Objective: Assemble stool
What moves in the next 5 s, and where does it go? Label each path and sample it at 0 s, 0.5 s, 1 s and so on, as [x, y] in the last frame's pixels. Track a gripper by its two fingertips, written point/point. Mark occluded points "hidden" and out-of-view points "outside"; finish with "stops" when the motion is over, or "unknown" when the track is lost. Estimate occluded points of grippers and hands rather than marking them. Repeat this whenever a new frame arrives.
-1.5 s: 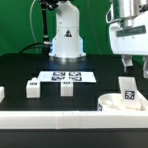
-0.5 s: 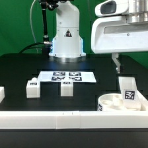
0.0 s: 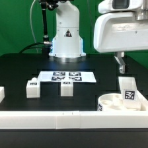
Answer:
white stool leg with tags: [130, 94] [130, 94] [130, 94] [129, 94] [129, 94] [129, 94] [130, 94] [131, 94] [133, 95] [134, 95] [135, 95]
gripper: [128, 73]/outside [134, 76]/outside [135, 81]/[143, 76] [134, 88]/[135, 80] [130, 87]/[132, 83] [127, 86]/[134, 84] [125, 85]/[139, 85] [125, 84]/[141, 86] [126, 84]/[141, 87] [132, 83]/[141, 87] [134, 83]/[141, 87]

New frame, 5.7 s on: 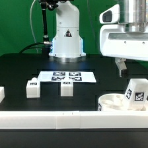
white stool leg with tags: [136, 95] [136, 95] [136, 95] [136, 95] [136, 95] [136, 95] [136, 95] [136, 95] [136, 96] [135, 96] [132, 97]
gripper: [127, 78]/outside [131, 79]/outside [130, 80]/outside [135, 82]/outside [134, 83]/outside [138, 85]/[139, 79] [142, 89]/[130, 82] [135, 88]/[130, 84] [132, 87]/[131, 84] [128, 86]/[134, 84] [124, 86]/[136, 85]

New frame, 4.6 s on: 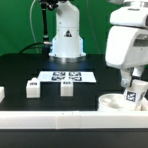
white stool leg with tags: [134, 96] [131, 97] [126, 97] [121, 97] [120, 97] stops
gripper: [128, 86]/[134, 84] [123, 86]/[135, 85] [118, 85]/[133, 86] [115, 85]/[130, 87] [102, 72]/[132, 74] [81, 69]/[110, 72] [69, 72]/[97, 74] [41, 75]/[67, 78] [45, 80]/[70, 83] [49, 81]/[73, 84] [52, 78]/[76, 80]

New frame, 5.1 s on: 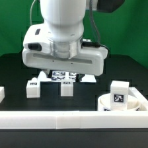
white stool leg with tags: [67, 87] [67, 87] [67, 87] hidden hidden hidden [73, 68] [76, 70] [88, 68] [103, 69] [117, 72]
gripper: [52, 78]/[75, 80] [55, 82]/[79, 81] [57, 83]/[80, 83] [54, 86]/[77, 86] [54, 91]/[76, 92] [59, 90]/[71, 90] [66, 70]/[78, 71] [69, 74]/[81, 75] [82, 67]/[95, 68] [100, 63]/[114, 64] [109, 65]/[124, 65]

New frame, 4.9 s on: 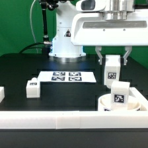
white stool leg with tags: [112, 71] [136, 73] [136, 74] [134, 77] [136, 77] [136, 80] [135, 83] [133, 84] [134, 85] stops
gripper: [107, 65]/[121, 65] [130, 63]/[145, 62] [129, 63]/[144, 63] [129, 66]/[143, 66] [131, 66]/[145, 66] [130, 70]/[145, 70] [129, 72]/[143, 72] [128, 74]/[142, 73] [128, 74]/[142, 74] [120, 71]/[147, 71] [119, 67]/[146, 67]

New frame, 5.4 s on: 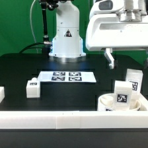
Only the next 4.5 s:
white stool leg with tags: [123, 97] [123, 97] [123, 97] [123, 97] [123, 97] [123, 97] [121, 97] [120, 97] [119, 97] [115, 95]
gripper: [118, 69]/[145, 68] [117, 68]/[144, 68] [116, 69]/[144, 70] [119, 73]/[147, 74] [119, 78]/[147, 79] [126, 78]/[140, 79] [124, 78]/[139, 80] [126, 78]/[136, 80] [130, 78]/[135, 80] [132, 78]/[132, 81]

